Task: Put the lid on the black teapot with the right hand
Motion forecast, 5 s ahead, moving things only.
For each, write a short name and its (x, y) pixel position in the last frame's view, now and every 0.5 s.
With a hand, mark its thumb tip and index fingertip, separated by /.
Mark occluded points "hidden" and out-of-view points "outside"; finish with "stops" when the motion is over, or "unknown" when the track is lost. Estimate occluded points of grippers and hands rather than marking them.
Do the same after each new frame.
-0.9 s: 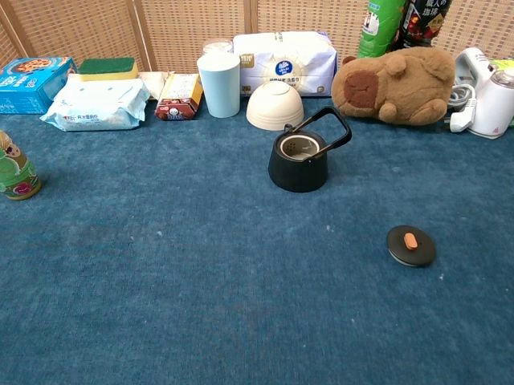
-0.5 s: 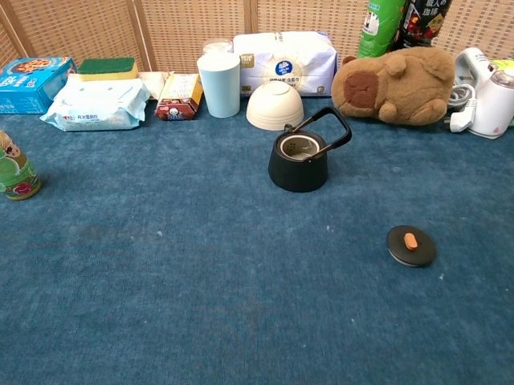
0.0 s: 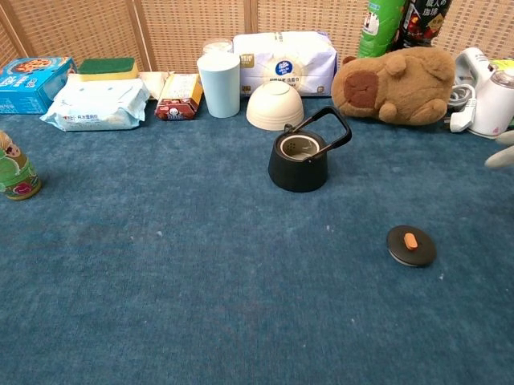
black teapot lid with orange knob: (411, 245) (411, 245) (411, 245) (411, 245) (411, 245) (411, 246) (404, 238) (370, 191) (322, 145) (309, 134) (304, 132)
right robot hand: (512, 265)/(486, 164) (469, 287)/(418, 205) (447, 284)/(402, 210) (436, 278)/(398, 214) (427, 273)/(396, 220) (423, 271)/(397, 224) (413, 261)/(389, 216) (380, 215)/(355, 166) (332, 167)/(311, 123) (316, 151)/(301, 115) (309, 147)/(298, 115)

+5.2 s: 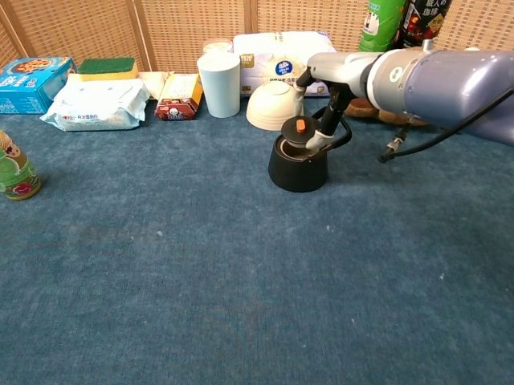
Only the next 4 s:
black teapot lid with orange knob: (302, 132) (298, 138) (298, 141) (300, 143) stops
right robot hand: (307, 145)/(296, 115) (303, 152)/(292, 122) (301, 154)/(288, 119) (296, 145)/(281, 101) (288, 134)/(274, 90) (285, 136)/(273, 92) (277, 140)/(265, 95) (258, 143)/(243, 94) (327, 115)/(309, 47)

